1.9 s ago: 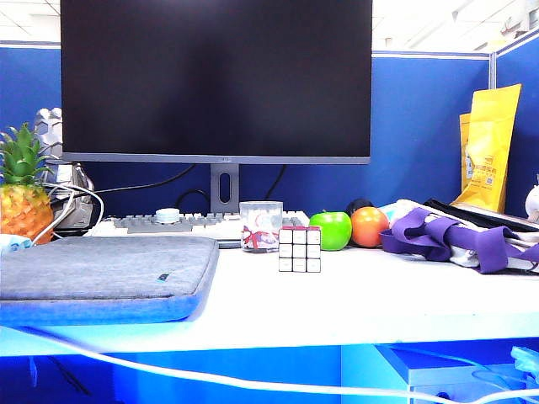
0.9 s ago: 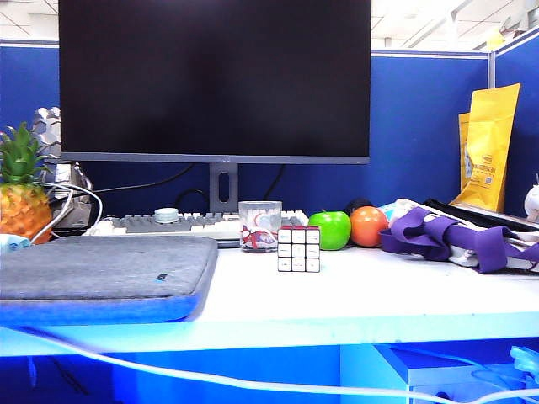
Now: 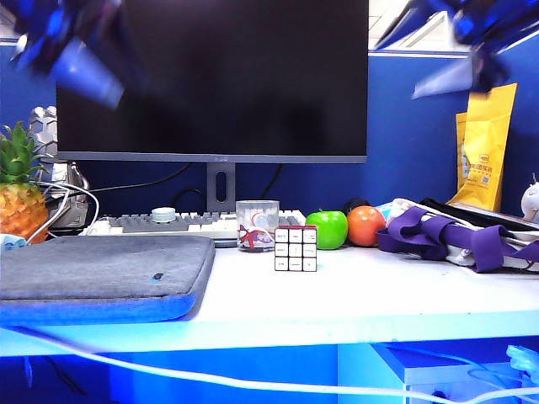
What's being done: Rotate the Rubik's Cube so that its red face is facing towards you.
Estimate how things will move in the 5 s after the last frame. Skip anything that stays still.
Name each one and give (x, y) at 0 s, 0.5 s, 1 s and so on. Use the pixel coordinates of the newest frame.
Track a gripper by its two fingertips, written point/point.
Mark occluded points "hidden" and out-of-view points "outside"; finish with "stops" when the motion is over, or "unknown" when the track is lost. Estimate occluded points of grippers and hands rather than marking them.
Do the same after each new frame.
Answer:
Rubik's Cube: (296, 247) (296, 247) (296, 247) (296, 247) (296, 247) (296, 248) (293, 248) (294, 248) (294, 217) (292, 190) (290, 146)
robot's left gripper: (125, 104)/(152, 93) (162, 183)/(194, 154) (206, 191)/(238, 170) (194, 197)/(228, 181) (186, 208)/(222, 190) (191, 208)/(227, 186) (190, 209)/(226, 186) (190, 209)/(227, 186) (192, 208)/(227, 185) (200, 196)/(233, 175) (204, 191)/(236, 170)
robot's right gripper: (377, 48)/(418, 90) (339, 109)/(373, 147) (310, 165)/(349, 198) (285, 192)/(331, 213) (288, 224)/(338, 235) (266, 217)/(316, 234) (259, 236)/(310, 251) (269, 238)/(304, 247) (269, 219)/(303, 226) (270, 181)/(302, 187) (271, 110)/(302, 116)

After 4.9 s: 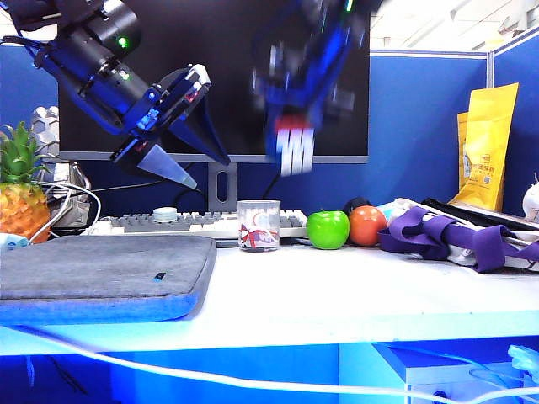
Rubik's Cube: (290, 146) hidden hidden hidden (352, 20) (355, 107) (341, 183) (327, 226) (323, 243) (320, 245) (318, 249)
robot's left gripper: (202, 193)/(235, 172) (214, 122)/(244, 94) (185, 11)/outside (185, 21)/outside outside (157, 50)/(191, 15) (159, 78)/(195, 45) stops
robot's right gripper: (267, 140)/(298, 146) outside outside outside outside (341, 77)/(381, 82) (319, 178)/(357, 185) (304, 208)/(340, 216) (303, 218)/(339, 227) (300, 219)/(336, 229) (291, 226)/(344, 239)

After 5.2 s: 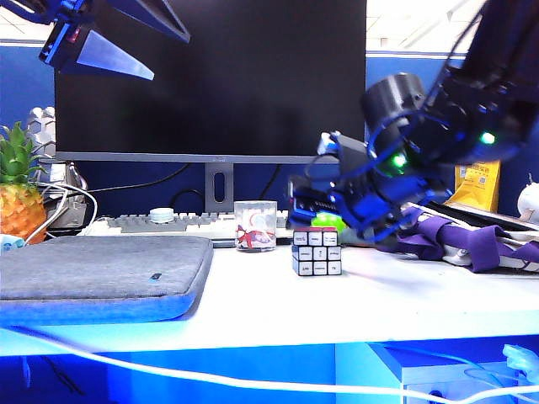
Rubik's Cube: (317, 251) (317, 251) (317, 251) (317, 251) (318, 251) (321, 251) (321, 251) (320, 249) (301, 233) (293, 155) (308, 17)
robot's left gripper: (158, 81)/(194, 47) (158, 88)/(193, 52) (161, 88)/(195, 50) (162, 89)/(196, 50) (162, 92)/(196, 51) (162, 93)/(196, 52) (162, 93)/(196, 52) (161, 95)/(195, 54) (150, 120)/(187, 85) (147, 115)/(184, 82) (150, 100)/(187, 64)
robot's right gripper: (290, 224)/(342, 238) (291, 189)/(341, 199) (295, 177)/(344, 195) (295, 201)/(346, 219) (285, 222)/(334, 237) (295, 242)/(344, 248) (297, 243)/(343, 248) (304, 245)/(337, 247) (278, 223)/(311, 227) (271, 172)/(303, 174) outside

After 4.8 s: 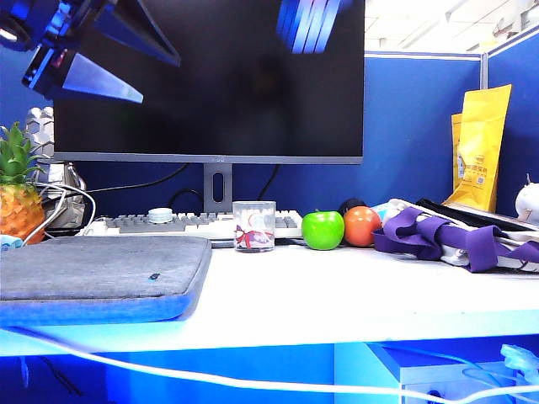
Rubik's Cube: (308, 17) hidden (386, 74) (350, 202) (339, 235) (336, 245) (341, 257) (343, 261) stops
robot's left gripper: (148, 105)/(185, 71) (151, 84)/(187, 45) (153, 83)/(188, 42) (153, 82)/(187, 41) (152, 83)/(187, 42) (151, 83)/(186, 43) (148, 103)/(184, 64) (149, 102)/(184, 63) (152, 95)/(186, 50) (145, 65)/(179, 17) (144, 66)/(178, 19)
robot's right gripper: (289, 6)/(324, 14) outside (366, 44)/(412, 55) (331, 180)/(373, 184) (320, 219)/(360, 225) (318, 235)/(359, 241) (308, 252)/(368, 263) (300, 224)/(358, 235) (307, 189)/(341, 190) (321, 213)/(324, 213) (323, 231)/(327, 231)

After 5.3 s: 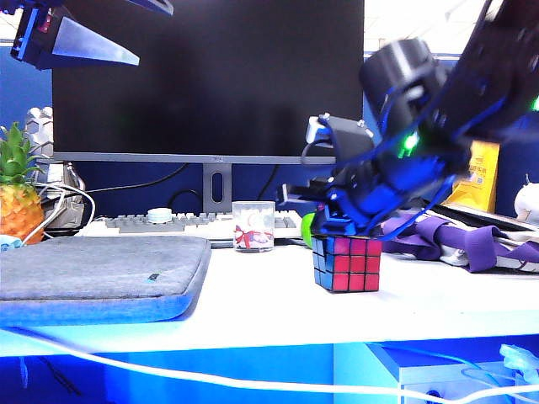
Rubik's Cube: (346, 262) (344, 262) (340, 261) (331, 257) (322, 254) stops
robot's left gripper: (143, 66)/(178, 20) (142, 70)/(177, 25) (141, 78)/(176, 34) (141, 78)/(176, 34) (141, 79)/(176, 36) (142, 78)/(176, 35) (101, 11)/outside outside outside outside outside
robot's right gripper: (317, 232)/(320, 233) (311, 232)/(313, 233) (308, 234)/(311, 234) (293, 229)/(296, 229) (290, 221)/(293, 222) (279, 155)/(282, 156) (341, 38)/(354, 40) (430, 110)/(435, 111) (445, 180)/(451, 180) (448, 195)/(454, 195) (414, 188)/(420, 188)

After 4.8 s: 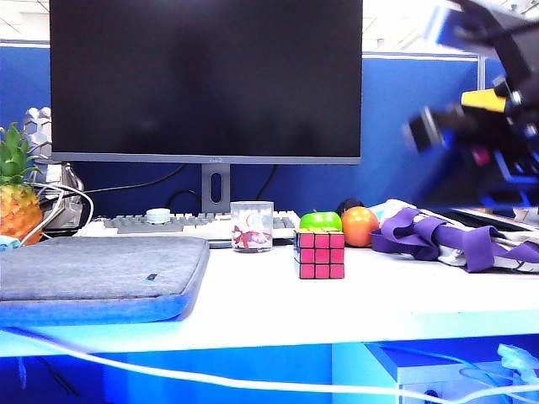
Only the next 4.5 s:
robot's right gripper: (425, 194)/(430, 194) (416, 188)/(421, 188) (417, 190)/(423, 190) (415, 179)/(421, 179) (479, 129)/(485, 131) outside outside outside outside outside

